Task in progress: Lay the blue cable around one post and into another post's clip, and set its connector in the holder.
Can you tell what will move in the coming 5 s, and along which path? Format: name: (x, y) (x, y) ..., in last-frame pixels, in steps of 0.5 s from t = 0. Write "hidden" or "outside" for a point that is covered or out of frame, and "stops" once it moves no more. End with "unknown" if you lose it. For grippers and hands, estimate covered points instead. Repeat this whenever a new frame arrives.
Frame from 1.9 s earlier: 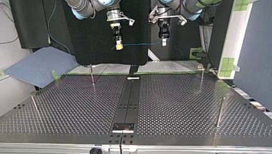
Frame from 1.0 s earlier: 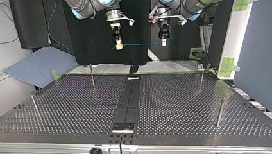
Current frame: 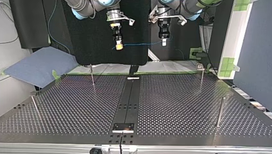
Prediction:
blue cable with connector: (155, 43) (155, 43) (155, 43) (155, 43) (155, 43) (157, 42) (157, 41) (157, 40) (157, 41) (156, 44) (157, 52)
robot's left gripper: (164, 45) (164, 45) (164, 45) (164, 45) (164, 45) (164, 45) (164, 44) (164, 43) (166, 45) (168, 49) (174, 58)
robot's right gripper: (120, 47) (120, 47) (120, 47) (120, 47) (120, 47) (125, 43) (125, 43) (125, 43) (125, 40) (119, 41) (119, 49)

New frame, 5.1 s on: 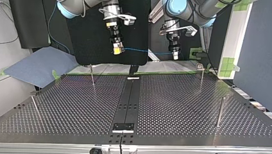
blue cable with connector: (158, 53) (163, 59) (169, 65) (177, 71) (187, 80) (196, 87) (203, 96) (206, 107) (205, 107) stops
robot's left gripper: (176, 59) (189, 63) (198, 69) (212, 77) (231, 86) (241, 95) (256, 107) (255, 120) (255, 120) (247, 118) (241, 116)
robot's right gripper: (119, 51) (121, 57) (125, 63) (128, 70) (133, 78) (141, 85) (147, 91) (149, 99) (147, 110) (149, 106) (148, 102)

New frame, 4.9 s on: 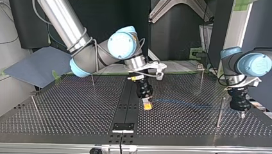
blue cable with connector: (204, 106) (202, 107) (200, 108) (198, 109) (193, 108) (188, 105) (183, 102) (177, 99) (171, 95) (167, 91) (165, 85)
robot's left gripper: (242, 117) (234, 115) (231, 115) (231, 110) (229, 110) (226, 109) (227, 108) (227, 108) (225, 108) (223, 108) (222, 108)
robot's right gripper: (148, 103) (144, 100) (139, 94) (133, 89) (128, 84) (120, 80) (112, 74) (95, 70) (85, 66) (76, 58) (73, 48)

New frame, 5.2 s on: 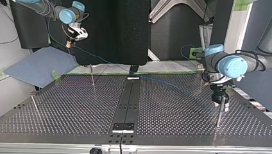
blue cable with connector: (164, 82) (160, 82) (161, 83) (165, 78) (166, 78) (168, 78) (169, 78) (170, 79) (171, 79) (172, 80) (174, 78)
robot's left gripper: (221, 108) (221, 108) (220, 108) (220, 108) (221, 107) (222, 105) (215, 99) (213, 96) (205, 94) (209, 91) (218, 90)
robot's right gripper: (71, 45) (64, 46) (63, 52) (71, 53) (73, 54) (74, 54) (75, 54) stops

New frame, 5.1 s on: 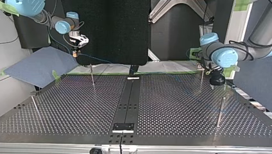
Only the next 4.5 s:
blue cable with connector: (175, 78) (175, 80) (174, 79) (171, 80) (167, 83) (166, 83) (168, 81) (170, 78) (163, 69) (155, 57)
robot's left gripper: (219, 89) (221, 79) (220, 76) (216, 82) (211, 82) (212, 83) (206, 80) (210, 86) (216, 81) (218, 73)
robot's right gripper: (77, 54) (77, 54) (77, 54) (73, 54) (66, 49) (67, 48) (69, 50) (70, 51) stops

